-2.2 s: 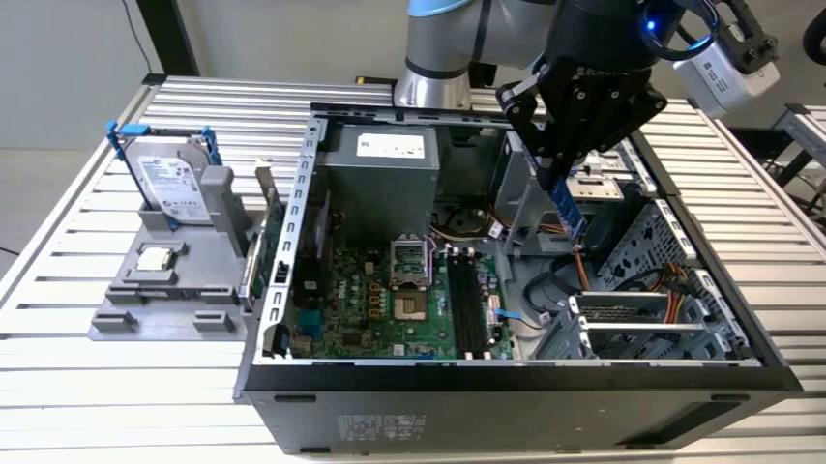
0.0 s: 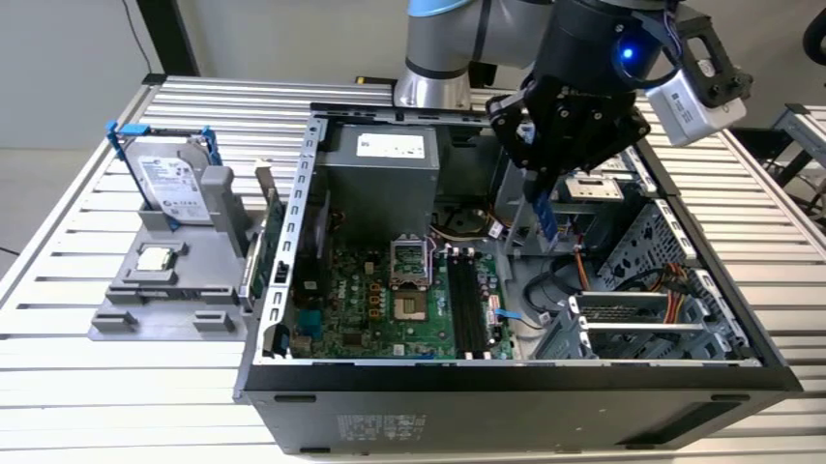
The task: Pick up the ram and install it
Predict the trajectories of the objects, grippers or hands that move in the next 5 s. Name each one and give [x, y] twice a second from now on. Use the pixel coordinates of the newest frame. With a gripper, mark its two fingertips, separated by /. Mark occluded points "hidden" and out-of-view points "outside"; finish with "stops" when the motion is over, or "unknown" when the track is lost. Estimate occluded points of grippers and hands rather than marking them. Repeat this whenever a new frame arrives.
blue RAM stick: [537, 191] [536, 195] [534, 200] [533, 205] [533, 205] [532, 207] [531, 212] [529, 217] [528, 222] [526, 226] [524, 231]
gripper: [534, 196]/[534, 196] [532, 203]/[532, 203] [530, 206]/[530, 206] [530, 206]/[530, 206] [530, 206]/[530, 206] [530, 208]/[530, 208] [527, 214]/[527, 214] [525, 218]/[525, 218] [524, 221]/[524, 221] [522, 226]/[522, 226] [520, 233]/[520, 233]

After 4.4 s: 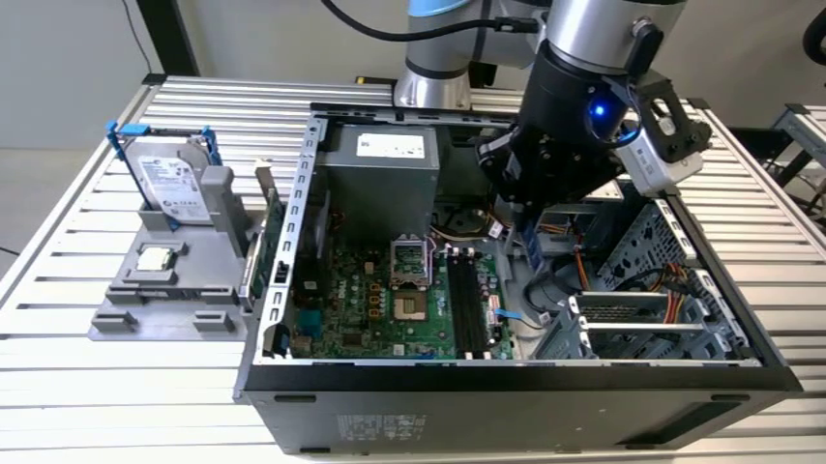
blue RAM stick: [527, 226] [525, 230] [523, 236] [520, 242] [516, 250] [512, 258] [508, 264] [505, 269] [503, 274] [499, 278] [495, 282]
gripper: [522, 225]/[522, 225] [520, 231]/[520, 231] [520, 237]/[520, 237] [518, 243]/[518, 243] [514, 248]/[514, 248] [508, 253]/[508, 253] [505, 258]/[505, 258] [502, 263]/[502, 263] [500, 268]/[500, 268] [496, 272]/[496, 272] [491, 276]/[491, 276]

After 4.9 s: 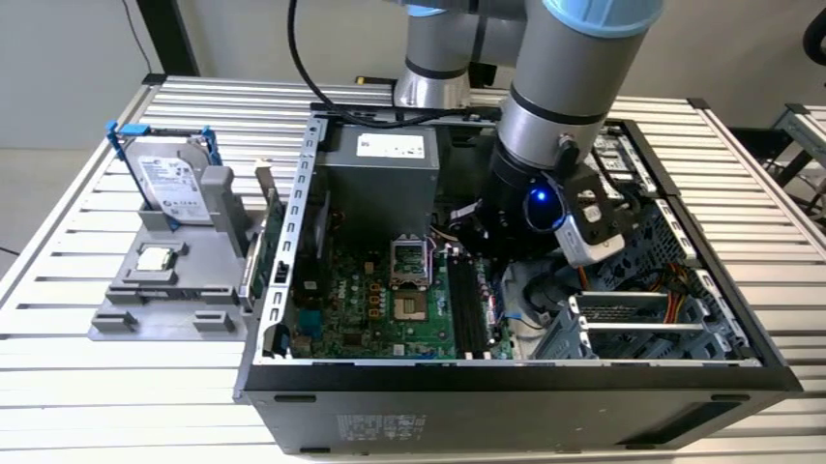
blue RAM stick: [496, 281] [493, 284] [491, 287] [488, 291] [487, 293] [486, 295] [485, 297] stops
gripper: [492, 275]/[492, 275] [488, 279]/[488, 279] [486, 283]/[486, 283] [485, 285]/[485, 285] [484, 289]/[484, 289] [484, 292]/[484, 292] stops

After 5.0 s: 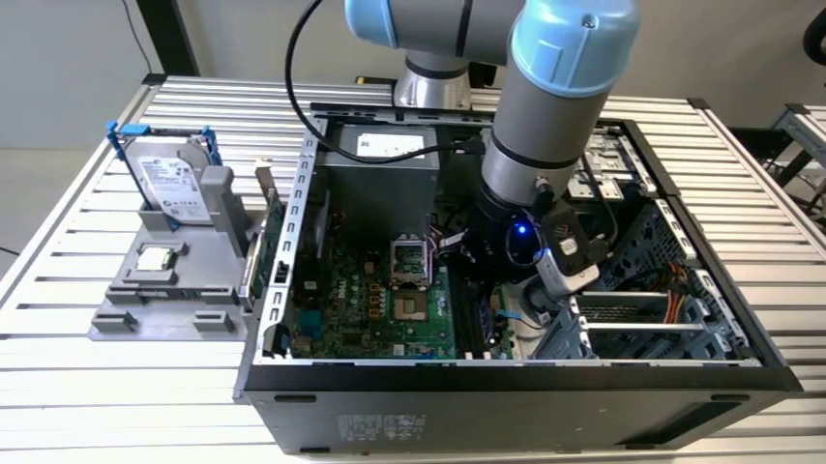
gripper: [481, 296]/[481, 296] [481, 297]/[481, 297] [480, 300]/[480, 300] [503, 297]/[459, 295] [518, 291]/[448, 289] [523, 281]/[451, 278] [527, 272]/[453, 269] [488, 278]/[488, 278] stops

